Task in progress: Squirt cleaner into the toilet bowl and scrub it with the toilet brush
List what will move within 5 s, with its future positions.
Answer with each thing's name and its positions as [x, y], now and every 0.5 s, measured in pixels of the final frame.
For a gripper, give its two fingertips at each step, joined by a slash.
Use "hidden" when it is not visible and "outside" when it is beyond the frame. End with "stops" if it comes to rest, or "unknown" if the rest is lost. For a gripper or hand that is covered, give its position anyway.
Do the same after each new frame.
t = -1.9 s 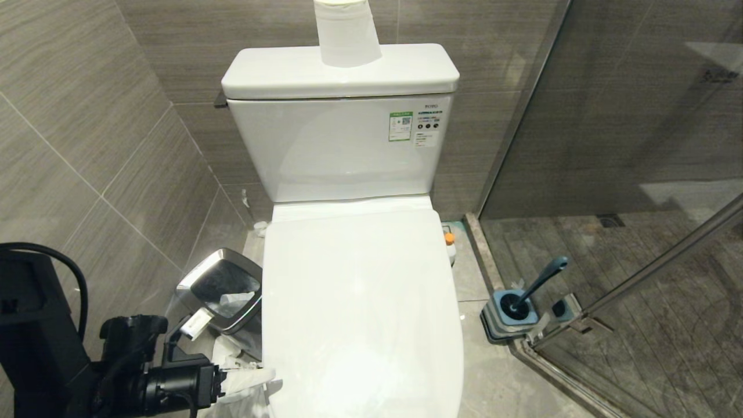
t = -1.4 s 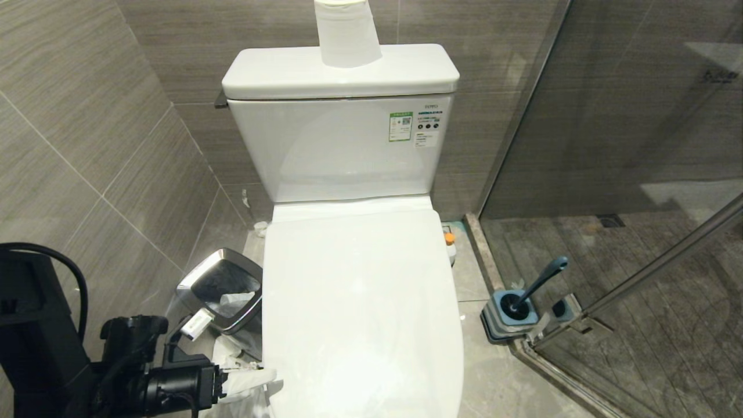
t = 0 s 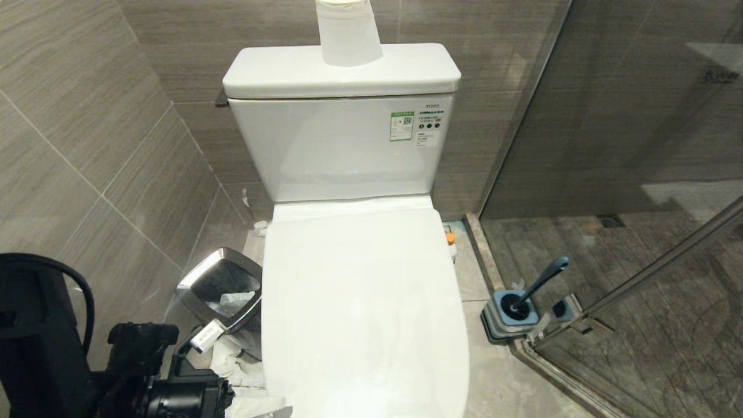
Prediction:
white toilet lid and seat: [363, 332] [365, 333] [363, 331] [362, 325] [361, 316] [358, 295] [355, 260] [350, 188] [342, 124] [341, 109] [341, 107]
robot's left gripper: [283, 395]/[289, 408] [291, 391]/[294, 409] [299, 384]/[297, 405] [292, 385]/outside [283, 379]/outside [276, 345]/[248, 417] [275, 293]/[245, 358] [281, 214]/[277, 245] [277, 145]/[296, 155] [258, 105]/[286, 112] [250, 92]/[286, 94]

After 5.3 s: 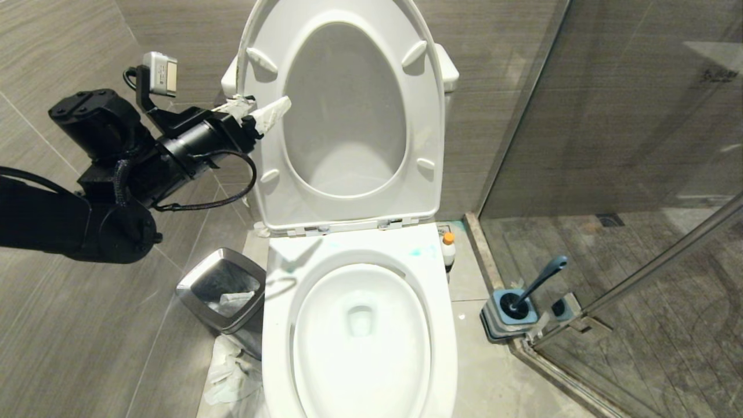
robot's left gripper: [252, 99]/[288, 101] [259, 112]/[295, 117] [230, 78]/[266, 72] [191, 97]/[217, 70] [141, 90]/[143, 89] outside outside outside outside outside outside

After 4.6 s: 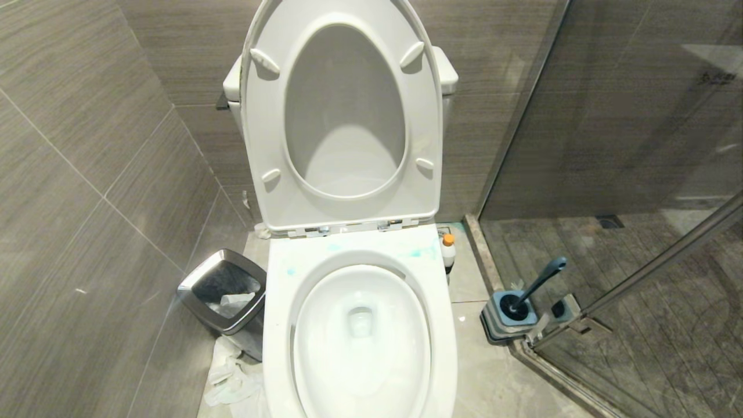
white toilet lid and seat: [342, 109] [342, 109] [342, 109] [342, 108] [337, 85] [328, 59] [319, 37] [309, 20] [305, 14] stops
white cleaner bottle with orange cap: [446, 258] [446, 258] [446, 258] [446, 257] [449, 240] [454, 223] [461, 204] [470, 186] [474, 181] stops
robot's right gripper: outside outside outside outside outside outside outside outside outside outside [664, 263]/[665, 263]

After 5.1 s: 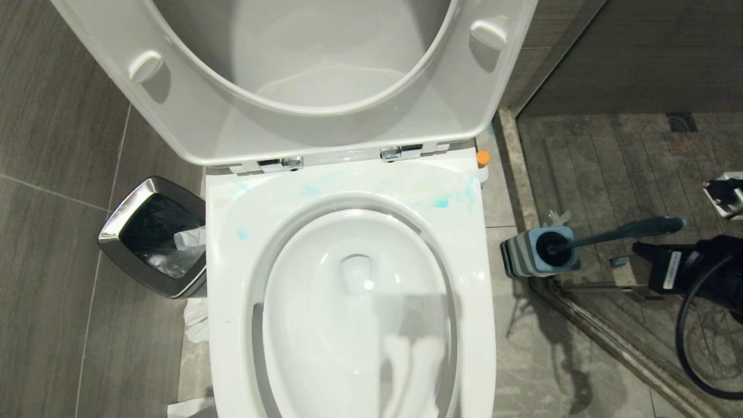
robot's right gripper: [638, 249]/[639, 249] [571, 248]/[572, 248] [551, 267]/[558, 267] [515, 264]/[550, 263] [484, 235]/[526, 232] [464, 214]/[503, 208] [458, 191]/[498, 182] [453, 185]/[493, 175] [450, 191]/[489, 179] [460, 186]/[479, 180] [460, 195]/[478, 189]

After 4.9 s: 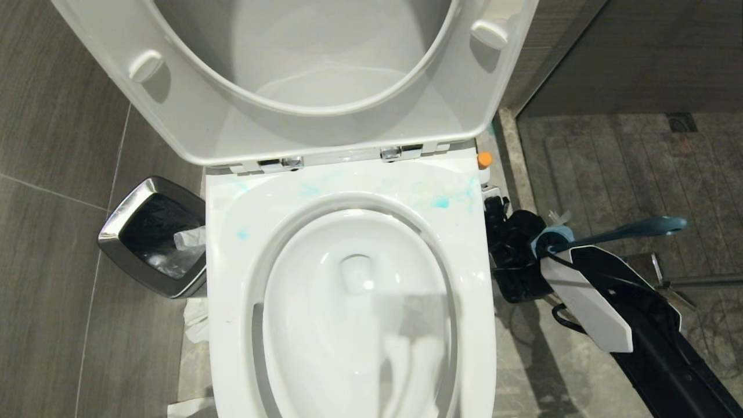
white cleaner bottle with orange cap: [475, 183] [476, 191] [477, 201] [479, 199] [477, 203] [478, 203] [477, 210] [478, 224] stops
robot's right gripper: [460, 190]/[479, 184] [461, 202]/[479, 196] [464, 209]/[481, 203] [467, 207]/[484, 201] [463, 214]/[480, 208] [464, 214]/[481, 208] [461, 219]/[478, 213] [457, 229]/[482, 220] [453, 253]/[486, 240] [453, 240]/[489, 225] [444, 230]/[479, 210]

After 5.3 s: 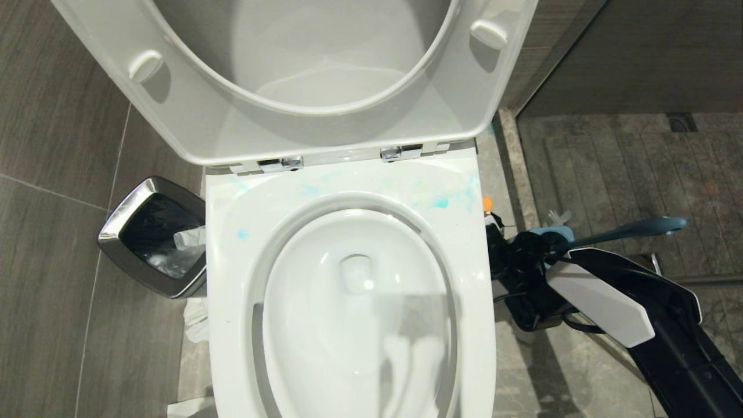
white toilet lid and seat: [305, 14] [305, 14] [305, 14] [305, 14] [305, 14] [305, 14] [305, 14] [305, 14] [306, 15] [312, 27] [320, 39]
white cleaner bottle with orange cap: [478, 224] [478, 223] [481, 219] [506, 198] [578, 187] [665, 187] [716, 228] [730, 247] [734, 263] stops
robot's right gripper: [443, 227]/[478, 208] [450, 221]/[470, 210] [456, 217]/[474, 207] [484, 208]/[504, 198] [553, 190]/[583, 178] [643, 179]/[685, 166] [739, 201]/outside outside outside stops

